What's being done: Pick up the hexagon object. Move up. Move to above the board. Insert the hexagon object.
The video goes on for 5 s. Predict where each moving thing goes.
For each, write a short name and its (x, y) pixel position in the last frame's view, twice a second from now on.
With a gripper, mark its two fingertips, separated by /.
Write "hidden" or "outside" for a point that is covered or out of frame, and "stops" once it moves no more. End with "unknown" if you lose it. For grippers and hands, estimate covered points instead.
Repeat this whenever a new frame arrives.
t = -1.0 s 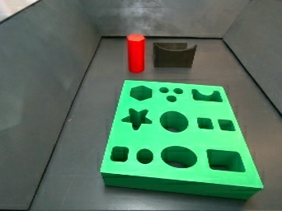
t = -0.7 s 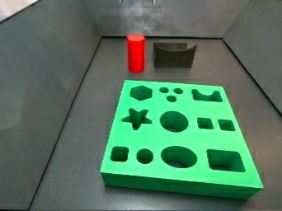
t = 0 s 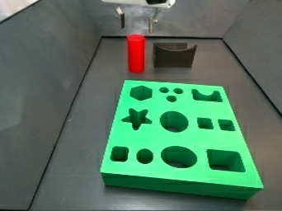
red hexagonal peg: (136, 53) (136, 53) (133, 52) (133, 53) (137, 43) (140, 30) (144, 17) hidden hidden hidden hidden
gripper: (151, 32)/(125, 29) (152, 47)/(128, 42) (139, 55)/(128, 52) (139, 55)/(128, 53) (139, 55)/(128, 52) (139, 40)/(128, 37) (152, 16)/(140, 16) outside outside outside outside

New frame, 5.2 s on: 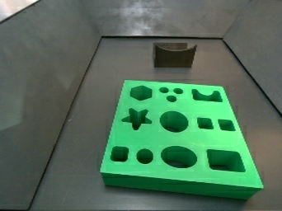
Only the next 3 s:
red hexagonal peg: hidden hidden (137, 10) (141, 34) (144, 56) (143, 66) (142, 71)
gripper: outside outside (152, 5)/(128, 4) (156, 40)/(135, 38) (155, 61)/(135, 60) (153, 69)/(134, 67) (152, 75)/(134, 73)

